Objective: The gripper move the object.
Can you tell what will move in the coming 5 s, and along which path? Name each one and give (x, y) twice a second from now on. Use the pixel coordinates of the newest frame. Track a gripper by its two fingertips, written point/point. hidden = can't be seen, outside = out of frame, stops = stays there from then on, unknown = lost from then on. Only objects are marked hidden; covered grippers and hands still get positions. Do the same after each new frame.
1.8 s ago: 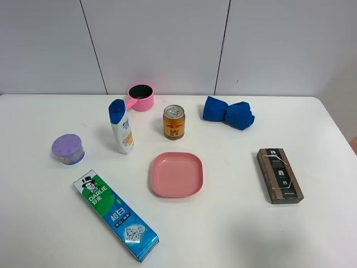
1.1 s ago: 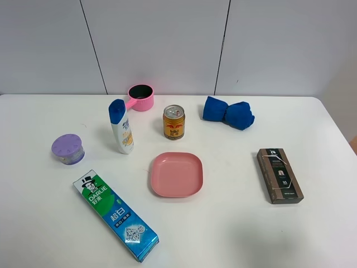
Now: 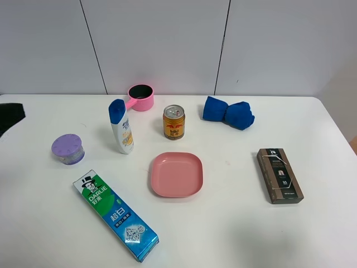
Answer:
white shampoo bottle with blue cap: (122, 127) (122, 127) (122, 127) (122, 127) (122, 127) (122, 126) (123, 126) (123, 126) (125, 120) (129, 109) (151, 99)
black robot gripper: (25, 114)/(22, 106) (65, 134)/(63, 128) (103, 143)/(88, 136) (127, 144)/(99, 135) (137, 137)/(103, 127) (133, 127)/(101, 118) (133, 124)/(104, 115) (141, 130)/(110, 119) (142, 126)/(117, 115) (140, 114)/(125, 107) (161, 105)/(147, 98)

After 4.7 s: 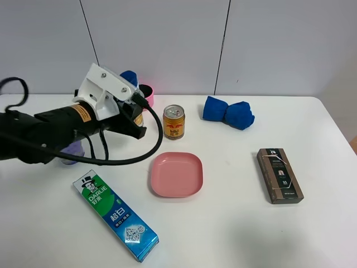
white shampoo bottle with blue cap: (132, 99) (167, 98) (202, 98) (237, 97) (231, 116) (225, 134) (225, 137) stops
black robot gripper: (141, 106)/(128, 100) (177, 105)/(163, 97) (213, 103)/(198, 94) (248, 102)/(233, 92) (243, 121)/(229, 111) (237, 138)/(223, 128) (236, 143)/(222, 132) (242, 144)/(217, 126) (242, 144)/(211, 114) (201, 134)/(172, 104) (104, 132)/(90, 117)

